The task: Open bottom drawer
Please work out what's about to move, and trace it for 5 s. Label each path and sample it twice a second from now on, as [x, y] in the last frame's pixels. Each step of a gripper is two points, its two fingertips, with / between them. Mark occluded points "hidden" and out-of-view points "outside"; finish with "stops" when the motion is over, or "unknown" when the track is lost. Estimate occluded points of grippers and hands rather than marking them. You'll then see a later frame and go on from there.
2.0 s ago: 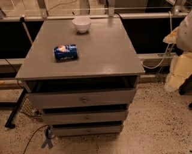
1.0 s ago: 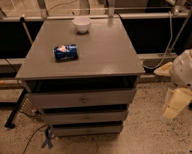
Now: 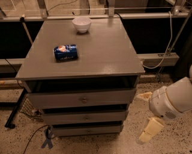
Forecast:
robot gripper with yellow fingers: [137, 96]/[139, 143] [129, 105]/[129, 148] [120, 114]/[118, 153] [114, 116]/[110, 152] [111, 119]/[106, 152] [109, 123]/[104, 153] [108, 127]/[102, 153] [108, 129]/[102, 153] [107, 131]/[101, 153] [106, 130]/[101, 153] [105, 128]/[100, 153]

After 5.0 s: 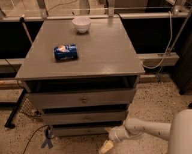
robot gripper with yellow fingers: [105, 128]/[100, 153] [104, 127]/[100, 152] [104, 125]/[100, 150] [104, 124]/[100, 147] [104, 124]/[100, 147] [103, 123]/[99, 147] [103, 123]/[99, 147] [103, 123]/[99, 147] [103, 122]/[100, 147] [102, 122]/[99, 147] [101, 122]/[99, 146]

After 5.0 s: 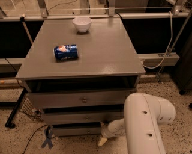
robot gripper with yellow fingers: [101, 122]/[99, 146] [101, 122]/[99, 143] [100, 123]/[98, 140] [100, 123]/[98, 134] [100, 124]/[98, 132] [100, 124]/[98, 133] [100, 124]/[98, 133] stops

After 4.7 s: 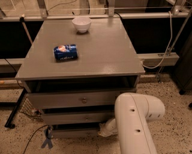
gray drawer with round knob: [87, 131] [87, 131] [87, 131] [87, 131] [87, 131] [87, 131] [87, 131] [87, 132] [87, 133] [87, 136] [87, 136]
robot gripper with yellow fingers: [100, 124]/[98, 133] [100, 124]/[98, 135] [100, 125]/[98, 137] [100, 124]/[98, 140] [100, 123]/[98, 145] [101, 123]/[99, 146] [101, 123]/[99, 146] [100, 125]/[99, 140] [100, 128]/[99, 137] [100, 133]/[99, 142] [100, 134]/[99, 142]

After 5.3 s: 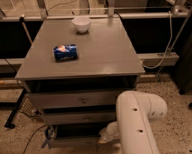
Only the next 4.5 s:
gray drawer with round knob: [87, 136] [87, 136] [87, 136] [87, 139] [87, 141] stops
robot gripper with yellow fingers: [99, 134]/[98, 142] [99, 134]/[98, 142] [99, 134]/[98, 143] [100, 141]/[99, 150] [100, 146]/[100, 153] [100, 148]/[100, 153] [100, 148]/[100, 153] [100, 148]/[100, 153] [101, 144]/[101, 153] [102, 139]/[102, 153]

